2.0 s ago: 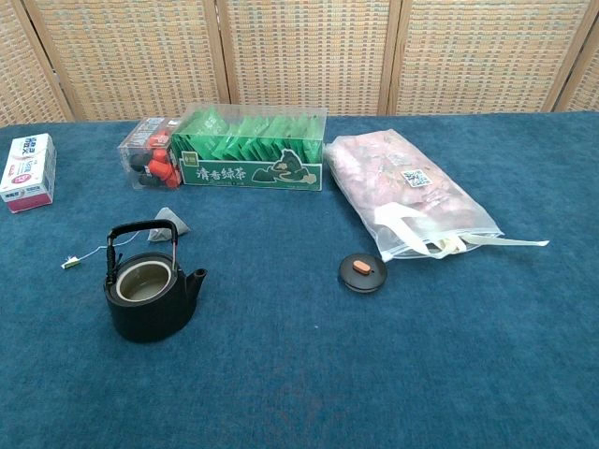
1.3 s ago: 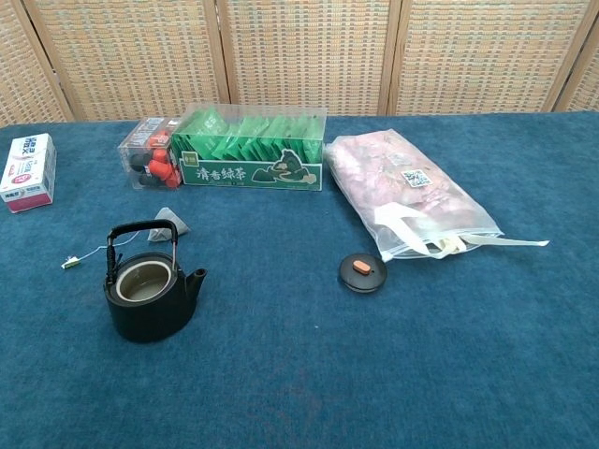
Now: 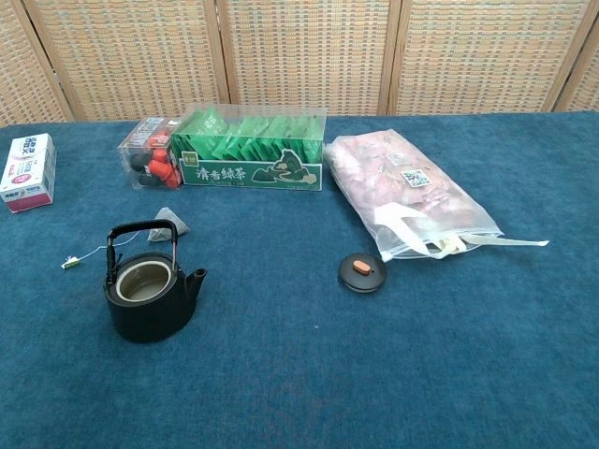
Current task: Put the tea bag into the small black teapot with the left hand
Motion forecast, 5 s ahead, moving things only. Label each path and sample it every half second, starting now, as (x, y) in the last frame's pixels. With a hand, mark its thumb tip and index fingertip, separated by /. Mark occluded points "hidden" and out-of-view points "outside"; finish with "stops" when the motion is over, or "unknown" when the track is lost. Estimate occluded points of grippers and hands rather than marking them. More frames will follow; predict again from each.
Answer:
white pyramid tea bag: (168, 225) (168, 225) (168, 225) (168, 225) (168, 225) (168, 225) (168, 225) (168, 225) (168, 225) (166, 225) (124, 230)
left robot hand: outside outside (36, 250)/(47, 239) (62, 265)/(72, 257) (65, 265)/(72, 259) (68, 268)/(74, 261) (69, 270)/(73, 264) (69, 269)/(69, 266) (66, 254)/(65, 252) (66, 198)/(66, 196) (74, 142)/(73, 139)

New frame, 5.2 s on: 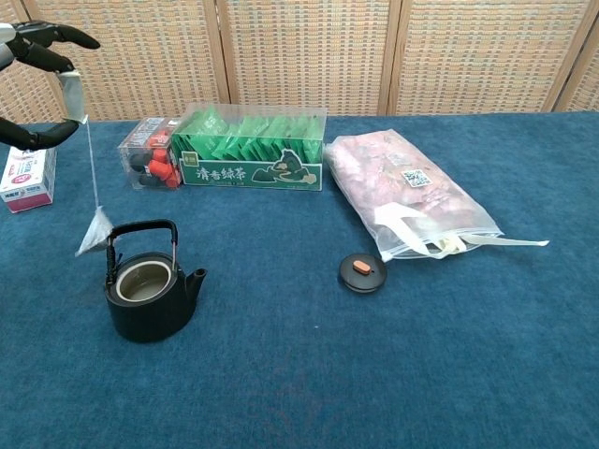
white pyramid tea bag: (97, 234) (137, 223) (143, 229) (155, 214) (159, 249) (156, 263) (148, 250) (147, 252) (138, 271) (132, 283) (132, 283)
left robot hand: (78, 123)/(77, 120) (99, 102)/(99, 98) (108, 107)/(109, 105) (107, 118)/(109, 115) (106, 124)/(107, 121) (97, 143)/(99, 140) (84, 172)/(86, 169) (53, 207)/(55, 205) (21, 242)/(24, 240) (7, 250)/(49, 211) (2, 243)/(62, 173)

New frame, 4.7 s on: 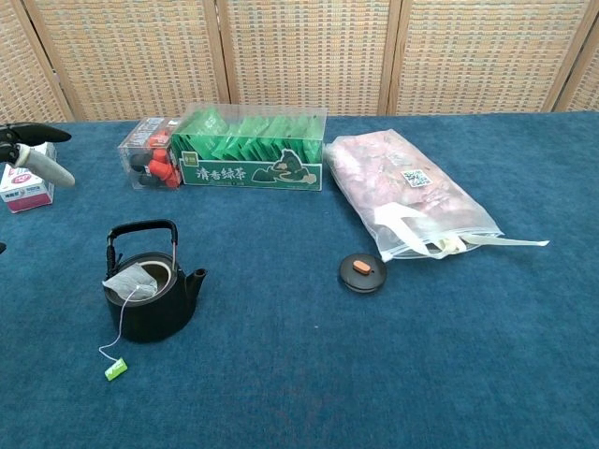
white pyramid tea bag: (132, 283) (132, 283) (132, 283) (132, 283) (134, 283) (140, 282) (143, 283) (143, 285) stops
left robot hand: (5, 246)/(73, 183) (0, 241)/(54, 166) (0, 281)/(88, 231) (0, 296)/(120, 265) (2, 303)/(128, 285) (12, 309)/(138, 292) (18, 306)/(145, 285) (12, 297)/(144, 279) (28, 307)/(153, 292) (23, 287)/(153, 266) (0, 220)/(112, 174)

